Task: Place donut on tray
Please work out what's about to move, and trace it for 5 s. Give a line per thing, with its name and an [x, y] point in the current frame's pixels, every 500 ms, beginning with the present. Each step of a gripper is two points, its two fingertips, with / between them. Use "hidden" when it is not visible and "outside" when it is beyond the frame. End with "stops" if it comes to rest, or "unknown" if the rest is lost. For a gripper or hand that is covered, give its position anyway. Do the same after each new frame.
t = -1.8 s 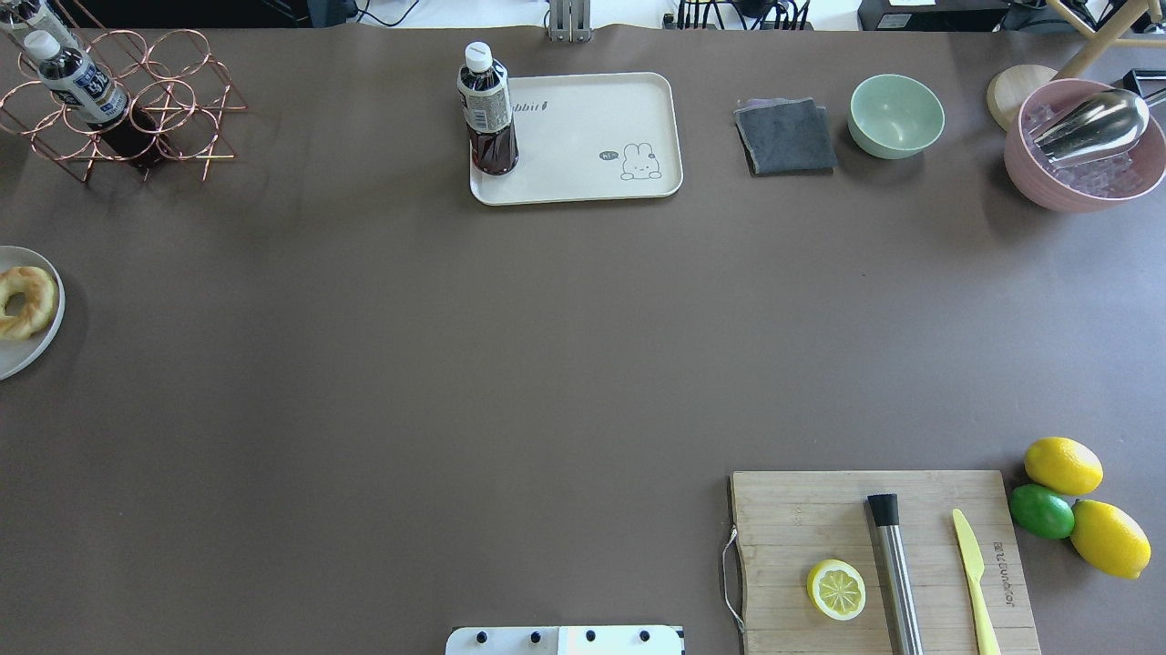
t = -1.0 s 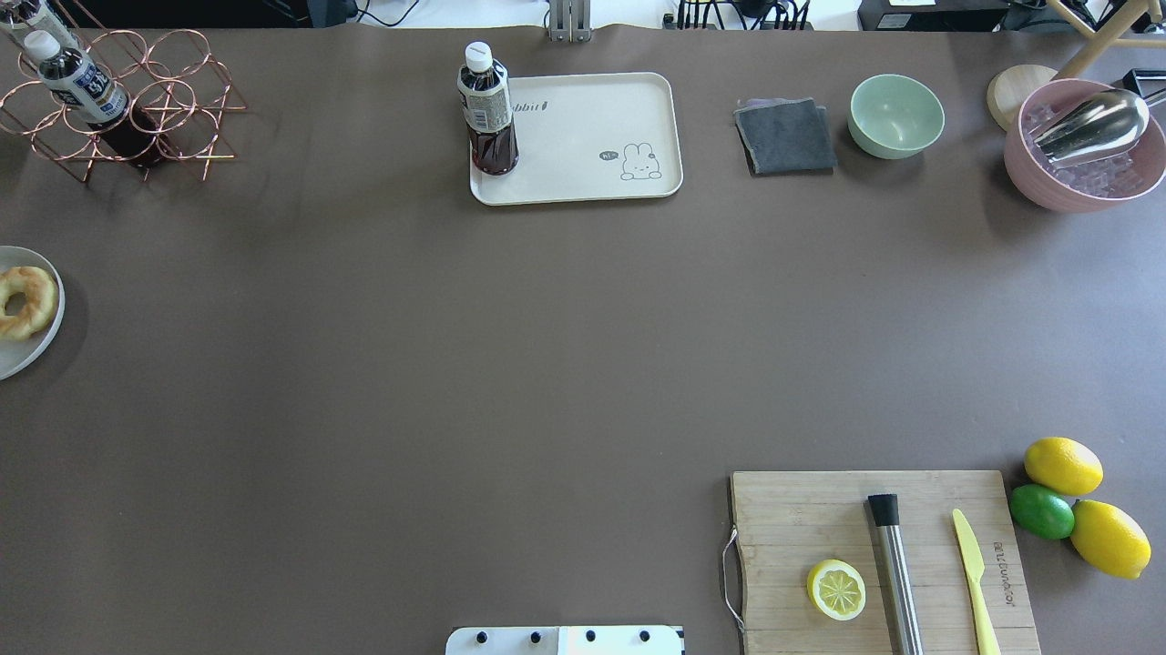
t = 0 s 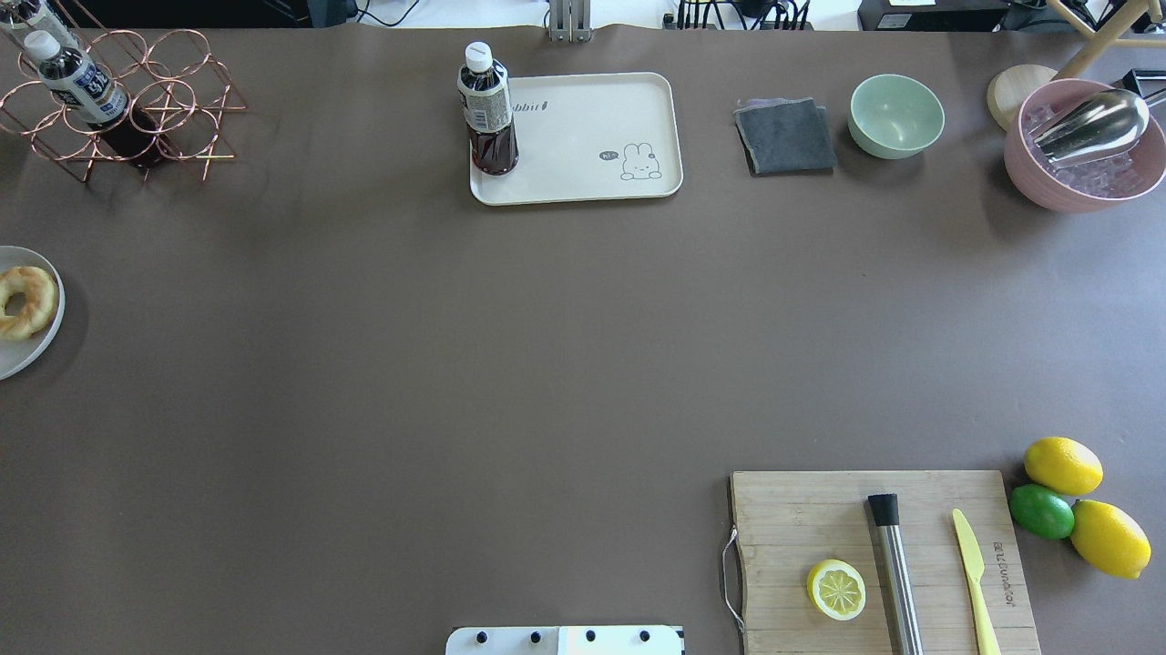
white round plate: [0, 313] [0, 311] [0, 309] [11, 304] [36, 268] [93, 245] [199, 259] [282, 267] [357, 270] [558, 281] [619, 284]
golden donut: [16, 304] [20, 303] [24, 302] [36, 293] [61, 251] [117, 226] [218, 238] [296, 245] [367, 248] [554, 257] [614, 260]
robot's left gripper: outside outside outside outside outside [14, 251]/[15, 250] [121, 272]/[122, 271] [255, 289]/[256, 289] [423, 304]/[425, 303] [516, 316]/[518, 315] [540, 316]/[542, 315]
robot's right gripper: outside outside outside outside outside outside [1093, 225]/[1161, 240] [877, 222]/[942, 247] [732, 255]/[797, 284] [698, 293]/[764, 323] [685, 315]/[744, 346]

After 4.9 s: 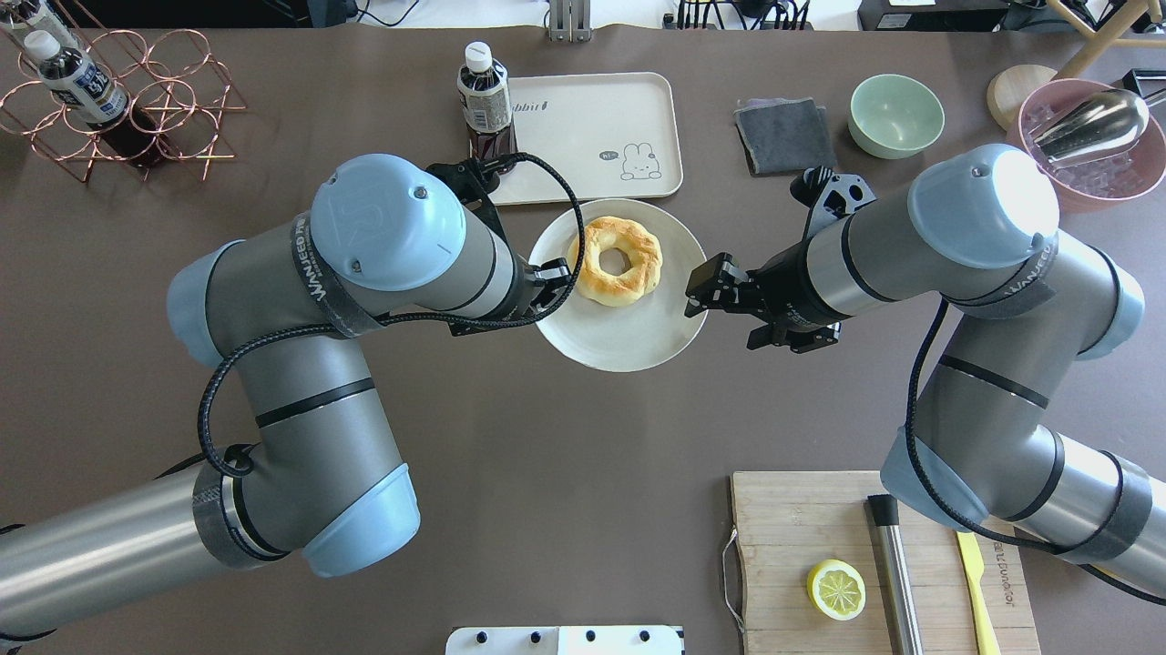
white round plate: [619, 284] [619, 285] [619, 286] [621, 286] [626, 278] [642, 245] [642, 163] [615, 112] [601, 109] [593, 111] [590, 117]
golden donut: [614, 260] [616, 258] [618, 255] [614, 257] [603, 264] [620, 233] [626, 151] [605, 99] [592, 97] [583, 99] [579, 105]
robot's left gripper: [539, 315]/[541, 315] [542, 318]/[544, 317] [546, 328]/[548, 328] [516, 340]/[537, 334] [392, 324]/[465, 315] [281, 294]/[357, 295] [235, 296]/[308, 298] [229, 296]/[301, 298] [230, 296]/[303, 297] [233, 294]/[305, 296] [192, 289]/[263, 295]
robot's right gripper: [687, 314]/[746, 344] [687, 326]/[716, 345] [697, 336]/[699, 337] [693, 335]/[695, 337] [696, 330]/[698, 331] [714, 267]/[716, 269] [668, 190]/[669, 192] [633, 162]/[634, 163] [626, 164]/[627, 166] [608, 144]/[632, 178] [682, 141]/[727, 189]

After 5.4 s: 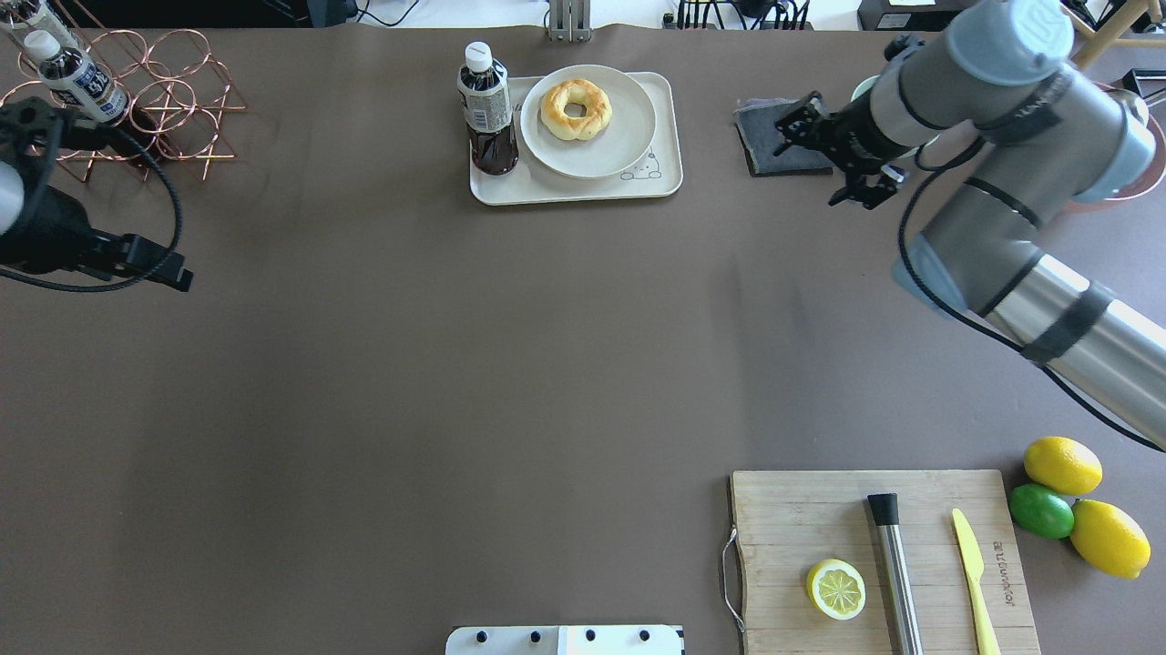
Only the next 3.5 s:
robot's left gripper: [63, 262]/[133, 276] outside outside outside outside outside stops
robot's right gripper: [825, 165]/[877, 206] [1070, 203]/[1138, 222] outside outside stops

